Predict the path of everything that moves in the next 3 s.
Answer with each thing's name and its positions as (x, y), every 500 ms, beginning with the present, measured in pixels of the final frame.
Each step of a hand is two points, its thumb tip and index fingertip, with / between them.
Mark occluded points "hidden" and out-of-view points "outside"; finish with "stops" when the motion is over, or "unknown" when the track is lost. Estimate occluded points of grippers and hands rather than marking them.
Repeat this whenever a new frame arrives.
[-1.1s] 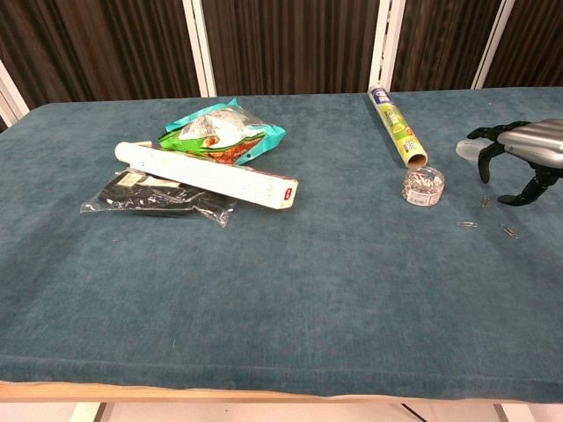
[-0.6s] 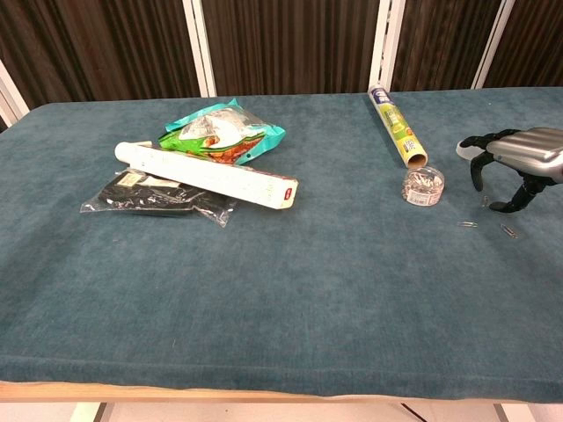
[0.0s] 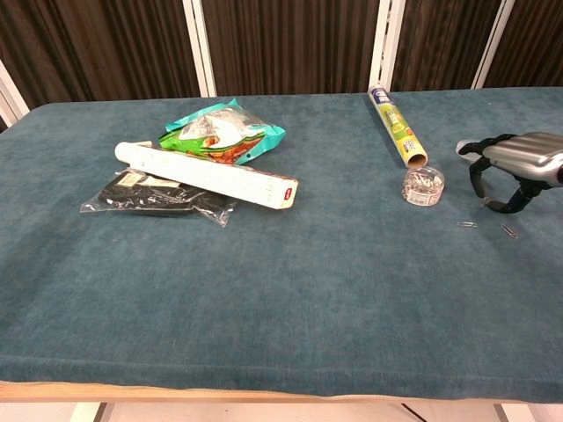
metal paper clip: (486, 201) (491, 202) (477, 177) (437, 165) (422, 179) stops
five-fingered robot hand: (487, 204)/(482, 196) (487, 206)/(490, 201) (474, 181)/(480, 175) (436, 169)/(442, 162) (429, 169)/(428, 160) (435, 164)/(428, 153) outside

